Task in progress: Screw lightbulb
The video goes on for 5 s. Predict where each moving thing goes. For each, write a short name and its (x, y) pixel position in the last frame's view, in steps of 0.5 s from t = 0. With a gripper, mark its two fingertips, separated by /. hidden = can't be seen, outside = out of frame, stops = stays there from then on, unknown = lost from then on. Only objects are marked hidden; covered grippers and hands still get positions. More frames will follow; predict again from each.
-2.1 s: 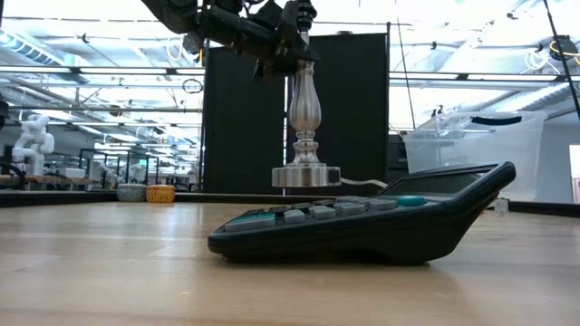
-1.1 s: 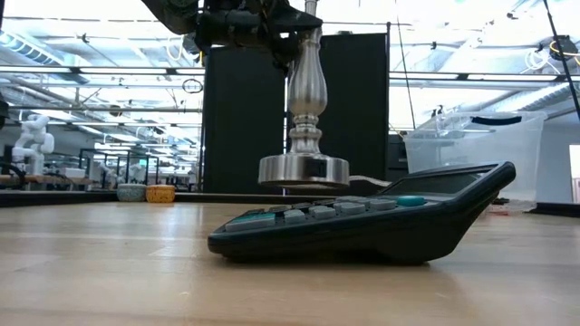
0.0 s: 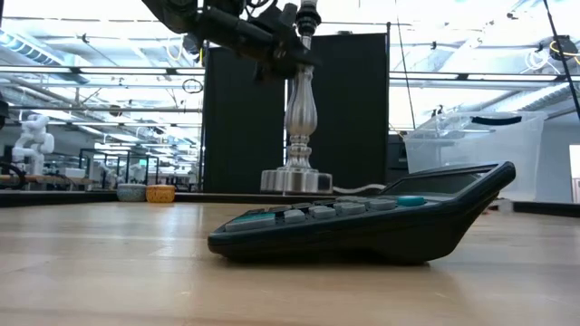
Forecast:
silver table lamp: (300, 110) (302, 104) (301, 104) (299, 104) (307, 99) (301, 88) (302, 100) (294, 114) (303, 117) (300, 120) (297, 121)
white lightbulb: (309, 2) (296, 2) (293, 2) (291, 3) hidden hidden hidden (309, 0) (328, 1) (322, 3) (317, 4)
robot's left gripper: (311, 63)/(319, 52) (301, 60)/(310, 50) (300, 62)/(309, 52) (300, 62)/(309, 53) (315, 47)/(318, 35) (318, 25)/(314, 8) (317, 41)/(315, 26) (311, 65)/(314, 55) (326, 71)/(330, 61) (318, 81)/(321, 71) (314, 85)/(318, 76)
robot's right gripper: outside outside outside/(281, 5) outside outside outside outside outside outside outside outside

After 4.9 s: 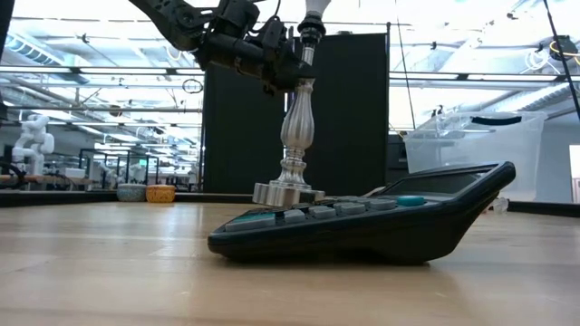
robot's left gripper: (314, 85)/(318, 75) (314, 85)/(318, 76) (315, 85)/(318, 75) (317, 81)/(319, 71) (319, 74)/(318, 63) (317, 76)/(318, 65) (311, 85)/(318, 64) (302, 81)/(306, 62) (303, 114)/(319, 105) (303, 126)/(318, 121) (306, 128)/(319, 123)

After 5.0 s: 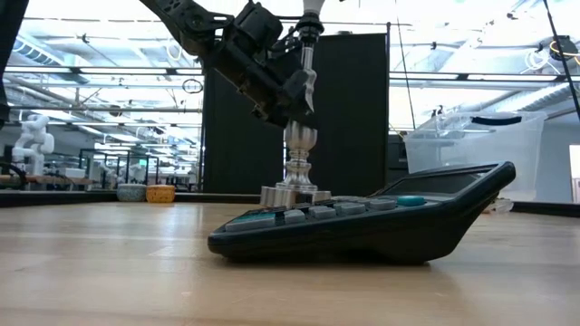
robot's right gripper: outside outside outside outside outside/(312, 6) outside/(307, 0) outside/(305, 1) outside outside outside outside

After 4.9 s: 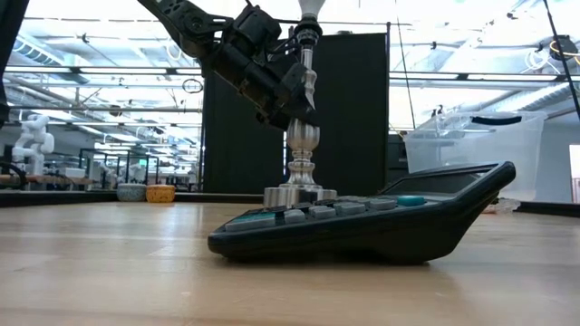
robot's left gripper: (307, 130)/(319, 121) (303, 112)/(320, 98) (268, 61)/(281, 45) (263, 0)/outside outside outside outside outside outside outside outside

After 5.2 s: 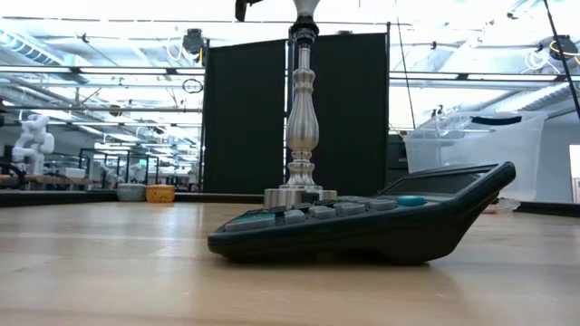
robot's left gripper: outside outside outside (296, 4)/outside outside outside outside outside outside (299, 1)/outside (298, 1)/outside
robot's right gripper: outside outside outside/(317, 5) outside/(311, 7) outside/(308, 2) outside/(308, 1) outside/(311, 6) outside/(309, 4) outside/(309, 4) (300, 10)/(298, 13) (296, 3)/(300, 15)

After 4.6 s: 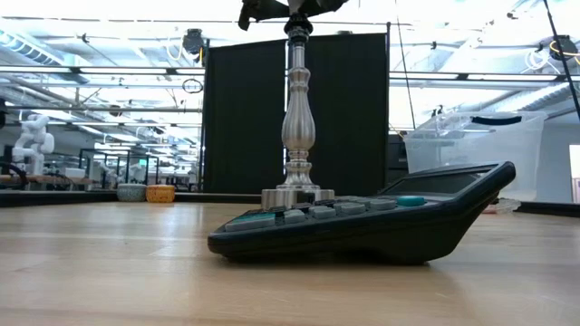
robot's left gripper: (299, 1)/outside (298, 2)/outside outside outside outside outside outside (293, 15)/outside (294, 1)/outside outside outside
robot's right gripper: (300, 9)/(299, 13) (295, 2)/(300, 15) outside/(299, 14) (298, 4)/(299, 11) outside/(300, 13) outside/(301, 3) outside/(302, 3) outside/(302, 3) outside outside outside

